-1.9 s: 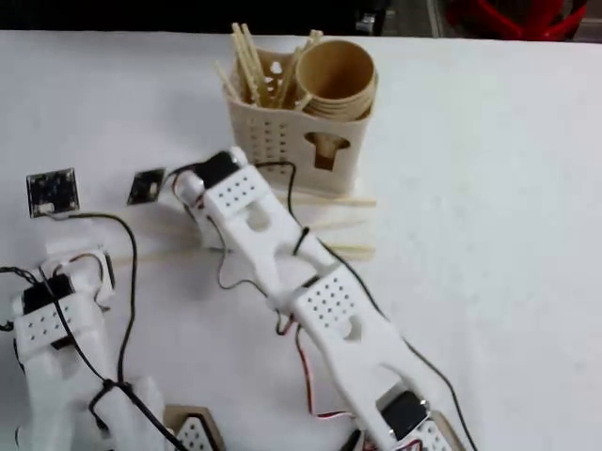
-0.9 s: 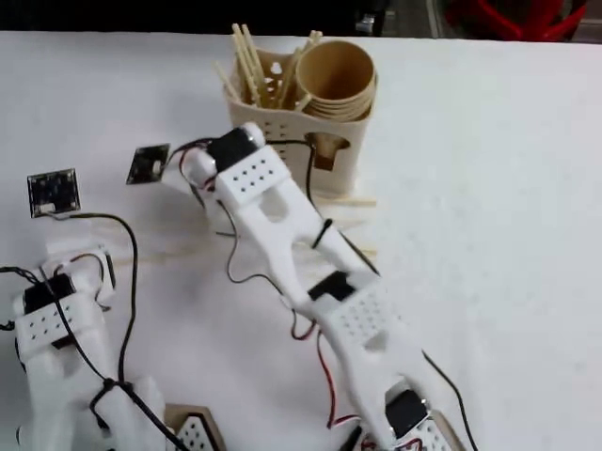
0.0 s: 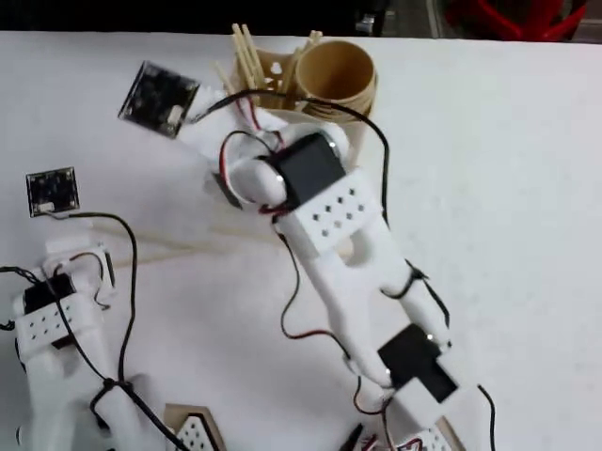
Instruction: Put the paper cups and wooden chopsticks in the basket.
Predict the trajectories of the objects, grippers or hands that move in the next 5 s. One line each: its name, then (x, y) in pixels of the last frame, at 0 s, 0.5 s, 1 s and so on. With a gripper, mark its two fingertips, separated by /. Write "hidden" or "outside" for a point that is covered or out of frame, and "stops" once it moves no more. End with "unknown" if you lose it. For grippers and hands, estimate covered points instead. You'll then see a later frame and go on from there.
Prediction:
wooden chopstick: (286, 190) (265, 98) (285, 85) (284, 90) (283, 96) stops
wooden chopstick: (158, 239) (158, 239) (158, 239) (158, 239) (158, 239) (158, 239) (158, 239) (158, 239) (162, 237) (188, 239) (216, 240)
wooden chopstick: (139, 259) (139, 259) (139, 259) (139, 259) (139, 259) (139, 259) (139, 259) (139, 259) (159, 243) (197, 247) (228, 248)
left gripper: (87, 282)/(102, 279) (87, 282)/(102, 279) (87, 282)/(102, 279) (88, 282)/(103, 280) (87, 283)/(102, 280) (81, 284)/(96, 281) (77, 286)/(92, 282) stops
right gripper: (236, 193)/(242, 185) (224, 39)/(231, 37) (274, 61)/(282, 56) (262, 71)/(285, 62) (248, 101)/(280, 88) (223, 213)/(244, 192) (201, 249)/(215, 222) (179, 266)/(187, 233) (185, 254)/(189, 237) (214, 257)/(219, 240) (262, 262)/(267, 243)

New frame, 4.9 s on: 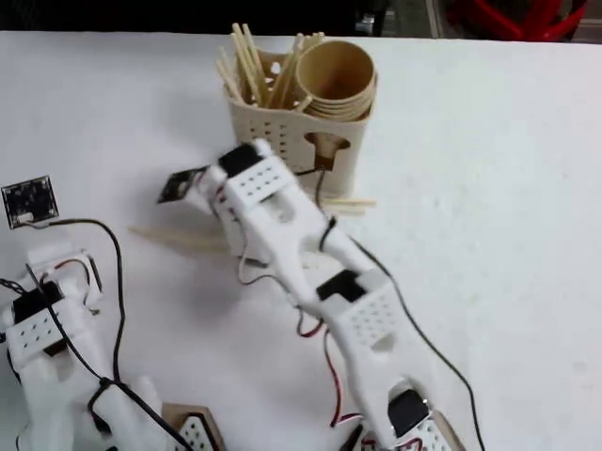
wooden chopstick: (205, 241) (261, 240) (265, 241) (264, 241) (262, 239) (265, 236) (257, 207) (229, 131) (218, 68) (261, 62) (263, 85)
wooden chopstick: (216, 249) (274, 245) (272, 249) (267, 250) (263, 247) (266, 242) (259, 211) (233, 133) (223, 68) (264, 61) (262, 83)
wooden chopstick: (287, 205) (287, 205) (287, 205) (287, 205) (286, 210) (284, 218) stops
wooden chopstick: (291, 243) (291, 243) (291, 243) (291, 243) (291, 243) (294, 248) (298, 255) (294, 254) stops
right gripper: (249, 262)/(255, 243) (310, 260)/(317, 241) (288, 258)/(295, 238) (257, 257)/(264, 233) (235, 252)/(242, 229) (237, 248)/(241, 230) (229, 215)/(232, 202) (202, 128)/(209, 119) (196, 53)/(205, 49) (256, 35)/(265, 31) (258, 46)/(271, 42)

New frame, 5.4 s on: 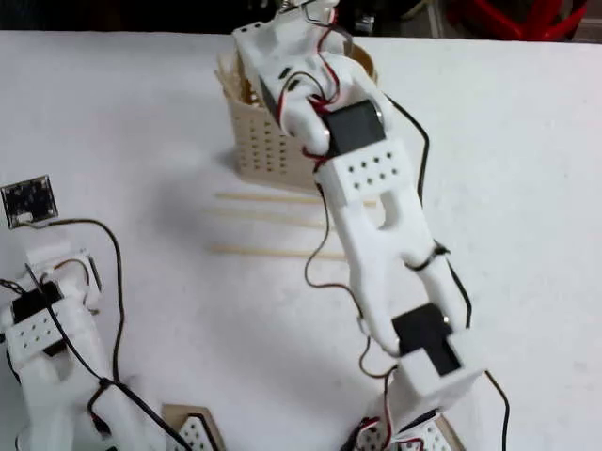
wooden chopstick: (295, 199) (295, 199) (295, 199) (295, 199) (297, 204) (302, 215) (307, 225) (306, 228) (303, 235) (296, 214) (272, 165)
wooden chopstick: (284, 220) (284, 220) (284, 220) (284, 220) (284, 224) (286, 234) (288, 243) (289, 242) (292, 235) (289, 215) (268, 165)
right gripper: (258, 59)/(285, 51) (241, 160)/(263, 141) (230, 218)/(248, 194) (233, 215)/(250, 193) (238, 222)/(251, 200) (234, 239)/(240, 219) (236, 250)/(239, 233) (241, 255)/(243, 234) (241, 236)/(243, 225) (235, 216)/(238, 207) (214, 149)/(220, 142)

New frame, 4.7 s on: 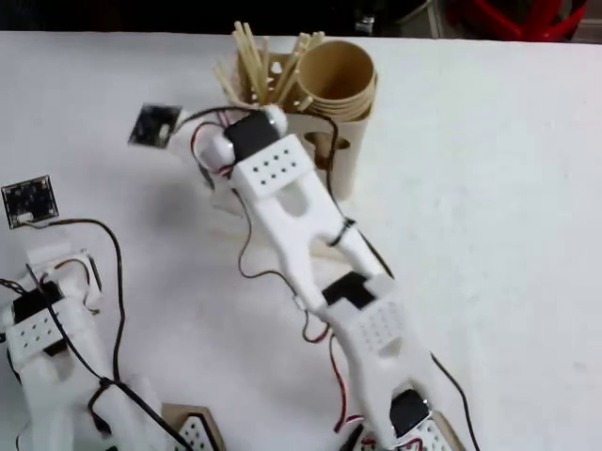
wooden chopstick: (293, 205) (258, 138) (236, 73) (249, 84) (253, 102) (252, 112) stops
wooden chopstick: (288, 207) (255, 137) (235, 71) (252, 79) (258, 94) stops
wooden chopstick: (290, 247) (290, 247) (290, 247) (290, 247) (290, 247) (290, 247) (290, 247) (282, 234) (263, 201) (245, 168) (239, 128)
right gripper: (232, 209)/(236, 200) (202, 109)/(208, 103) (203, 37)/(211, 32) (232, 46)/(241, 41) (234, 66)/(258, 53) (246, 198)/(264, 176) (243, 248)/(251, 224) (232, 236)/(239, 213) (211, 188)/(218, 172) (190, 141)/(197, 132) (193, 98)/(201, 92)

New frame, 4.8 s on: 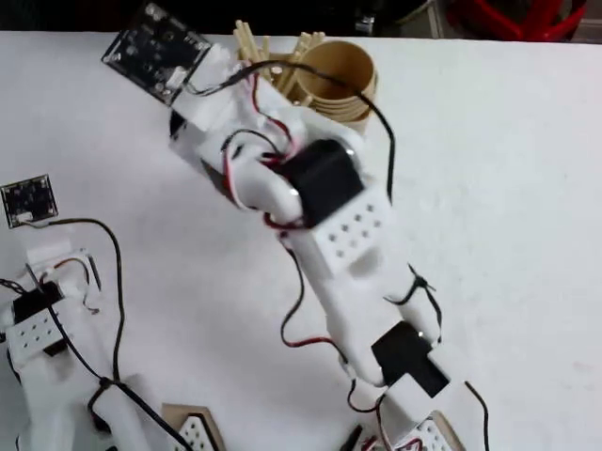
wooden chopstick: (233, 148) (246, 97) (257, 57) (258, 66) stops
left gripper: (72, 288)/(87, 283) (72, 288)/(87, 283) (72, 288)/(87, 283) (64, 262)/(78, 257) (85, 188)/(96, 186) (121, 203)/(131, 202) (157, 219)/(166, 218) (174, 244)/(183, 244) (192, 269)/(201, 271) (190, 304)/(199, 307) (189, 314)/(198, 317)
right gripper: (177, 113)/(184, 107) (217, 75)/(225, 70) (246, 45)/(265, 38) (262, 46)/(286, 39) (336, 81)/(358, 77) (349, 146)/(366, 145) (362, 211)/(373, 213) (365, 246)/(375, 247) (367, 280)/(377, 281) (367, 303)/(377, 302) (367, 311)/(377, 310)

